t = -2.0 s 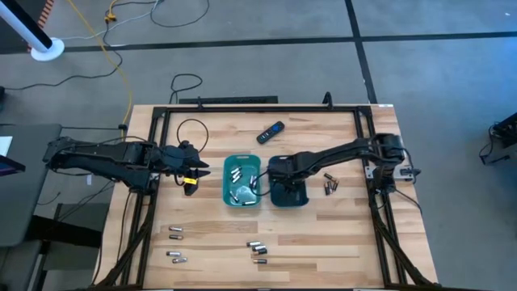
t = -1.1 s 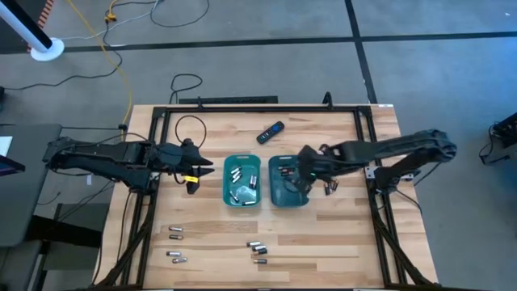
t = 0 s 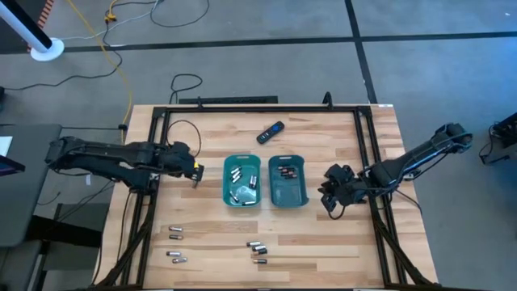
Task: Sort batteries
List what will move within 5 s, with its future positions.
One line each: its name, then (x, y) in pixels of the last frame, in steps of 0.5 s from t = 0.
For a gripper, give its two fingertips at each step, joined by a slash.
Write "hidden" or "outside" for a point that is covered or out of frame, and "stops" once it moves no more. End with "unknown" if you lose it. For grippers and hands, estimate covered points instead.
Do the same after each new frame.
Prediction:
black and copper battery: (195, 184) (195, 184) hidden hidden hidden (230, 179) (271, 184) (284, 191) (284, 195) hidden hidden
robot's left gripper: (191, 168)/(196, 170) (191, 179)/(196, 181) (195, 184)/(200, 186) (195, 185)/(197, 186) (201, 177)/(202, 178) (230, 165)/(232, 166) (279, 168)/(280, 170) (285, 181)/(286, 182) (284, 183)/(285, 185) (283, 186)/(283, 188) (283, 184)/(284, 190)
robot's right gripper: (318, 191)/(321, 186) (316, 191)/(320, 187) (316, 191)/(319, 187) (316, 191)/(320, 187) (321, 189)/(323, 184) (325, 186)/(328, 180) stops

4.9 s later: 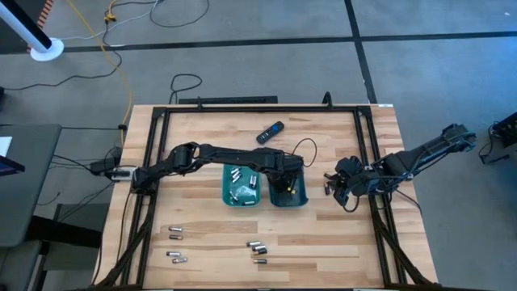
silver battery: (175, 229) (175, 229) (175, 229) (175, 229) (175, 229) (175, 229) (175, 228) (175, 227) (174, 226) (175, 222) (199, 211)
robot's left gripper: (283, 185)/(284, 190) (283, 175)/(285, 181) (256, 161)/(259, 168) (212, 178)/(215, 184) (183, 203)/(186, 209) (177, 218)/(177, 225) (174, 224)/(173, 231) (175, 225)/(174, 231) (173, 221)/(173, 226) (172, 221)/(173, 223) (190, 207)/(190, 209)

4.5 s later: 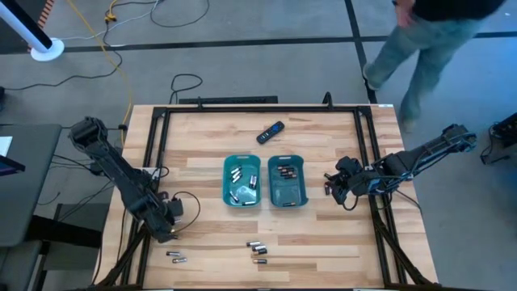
silver battery: (175, 222) (199, 211) (223, 200) (243, 191) (246, 194) hidden hidden (249, 182) stops
robot's left gripper: (172, 221)/(173, 223) (190, 207)/(190, 209) (227, 174)/(227, 176) (245, 179)/(246, 181) (245, 181)/(247, 185) (248, 179)/(252, 186) (240, 164)/(244, 173) (200, 191)/(204, 200) (187, 219)/(188, 229) (177, 233)/(178, 243) (173, 231)/(173, 239)

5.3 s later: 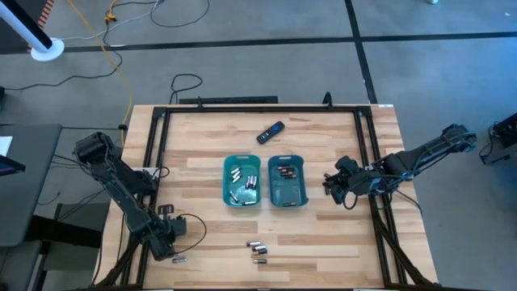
robot's left gripper: (173, 233)/(173, 234) (174, 231)/(174, 233) (189, 216)/(189, 218) (220, 180)/(220, 183) (260, 170)/(259, 172) (290, 181)/(290, 183) (285, 187)/(285, 190) (284, 185)/(285, 192) (268, 174)/(268, 181) (226, 173)/(228, 181) (184, 204)/(188, 210)

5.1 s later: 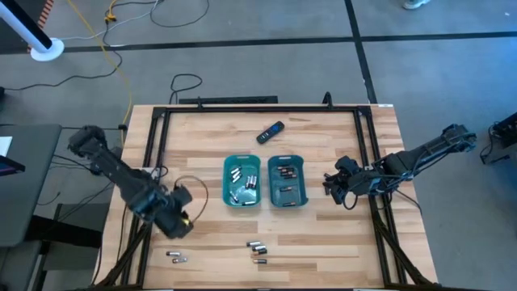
silver battery: (174, 254) hidden hidden (174, 255) (176, 253) (180, 250) (185, 244) (192, 237) (200, 229) (209, 221) (217, 213)
robot's left gripper: (182, 210)/(186, 217) (168, 238)/(168, 246) (167, 251)/(167, 260) (169, 247)/(168, 255) (167, 245)/(167, 251) (167, 242)/(166, 249) (174, 236)/(173, 243) (174, 236)/(173, 243) (179, 244)/(180, 250) (181, 249)/(182, 256) (180, 249)/(181, 253)

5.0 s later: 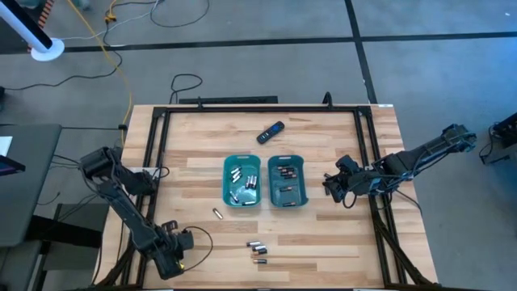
silver battery: (217, 213) (227, 206) stops
robot's left gripper: (180, 249)/(181, 253) (185, 239)/(185, 241) (205, 194)/(206, 196) (248, 159)/(249, 161) (250, 168)/(252, 169) (248, 178)/(249, 179) (245, 176)/(248, 180) (249, 174)/(252, 177) (224, 172)/(227, 177) (202, 187)/(205, 190) (207, 215)/(210, 218)

